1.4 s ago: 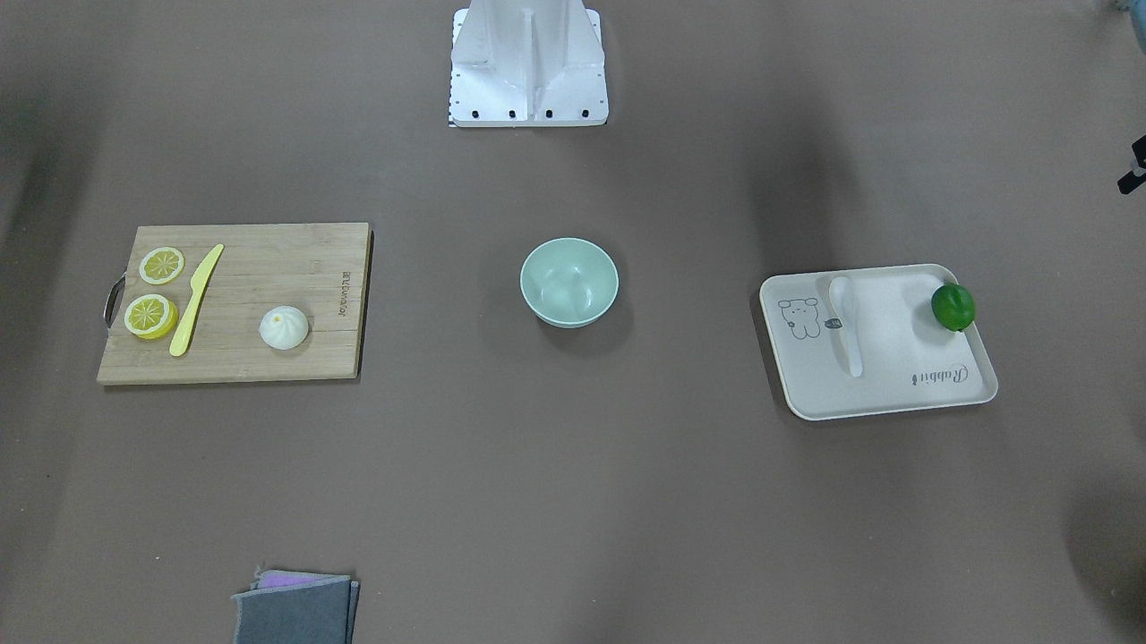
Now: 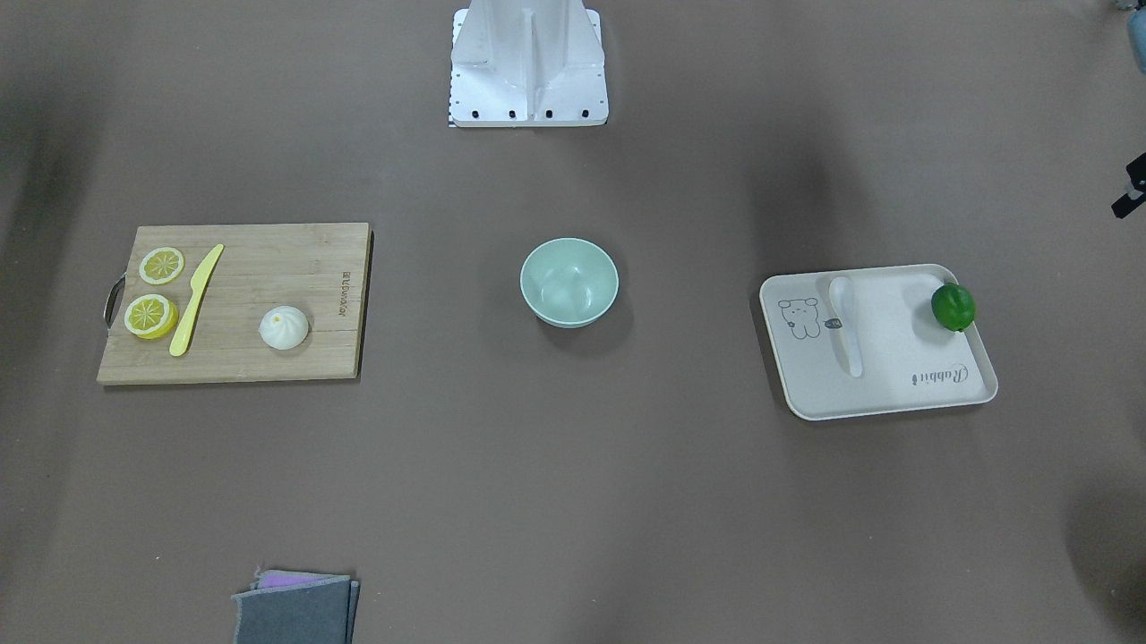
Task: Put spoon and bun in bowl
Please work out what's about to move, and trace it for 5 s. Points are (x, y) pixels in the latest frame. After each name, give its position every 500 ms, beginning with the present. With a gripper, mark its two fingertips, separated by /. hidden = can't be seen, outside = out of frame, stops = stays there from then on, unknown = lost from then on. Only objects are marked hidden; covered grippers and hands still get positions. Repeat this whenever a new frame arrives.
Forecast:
white spoon: (845, 322) (845, 322) (845, 322) (845, 322) (845, 322) (814, 322) (721, 309) (605, 290) (592, 295) (578, 300) (571, 302)
robot's left gripper: outside/(1114, 216) (1054, 291)/(990, 279) (917, 334)/(859, 326) (876, 337)/(829, 330) (859, 335)/(828, 331) (823, 333)/(819, 333) (703, 319)/(699, 318) (605, 298)/(600, 298) (578, 296)/(574, 296) (581, 294)/(551, 289) (600, 292)/(538, 283)
robot's right gripper: outside outside (3, 254)/outside (34, 257)/outside (41, 256)/outside (67, 259)/outside (166, 269)/(98, 287) (245, 281)/(178, 297) (283, 299)/(222, 313) (296, 310)/(242, 322) (281, 318)/(271, 320)

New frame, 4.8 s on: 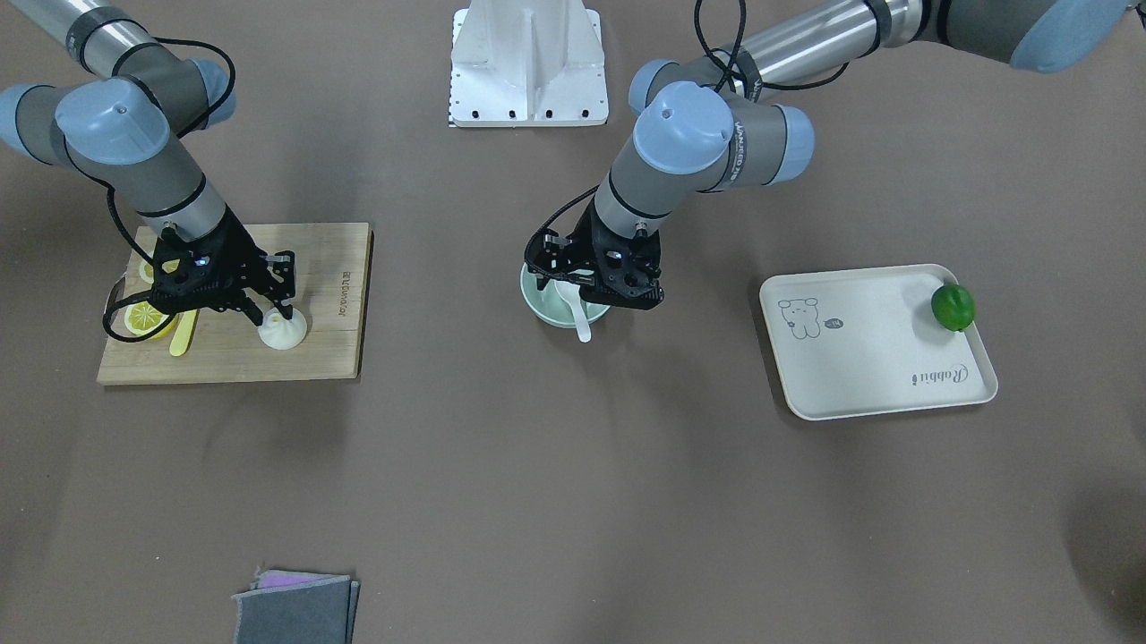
white bun: (283, 327) (288, 326) (390, 302) (492, 268) (540, 259) (560, 265) stops
robot's left gripper: (593, 293)/(542, 286) (601, 293)/(539, 283) (676, 285)/(614, 271) (807, 305)/(745, 284) (839, 314)/(776, 293) (917, 326)/(849, 310) (1092, 327)/(1012, 303) outside/(1100, 254) outside/(1134, 243) outside/(1137, 235) outside/(1141, 236)
robot's right gripper: (291, 314)/(255, 322) (283, 317)/(276, 319) (372, 298)/(366, 299) (524, 244)/(520, 245) (566, 253)/(553, 254) (471, 260)/(409, 263) (143, 300)/(65, 314) outside outside outside outside

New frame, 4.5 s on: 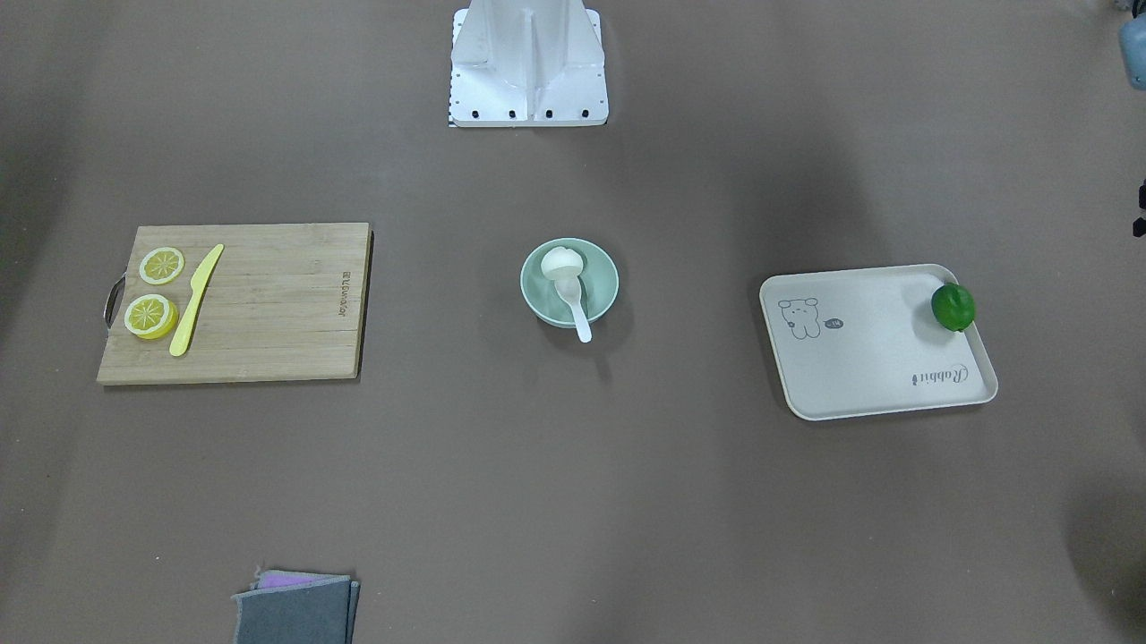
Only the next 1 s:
robot's left gripper: outside/(1137, 235) outside/(1140, 236) outside

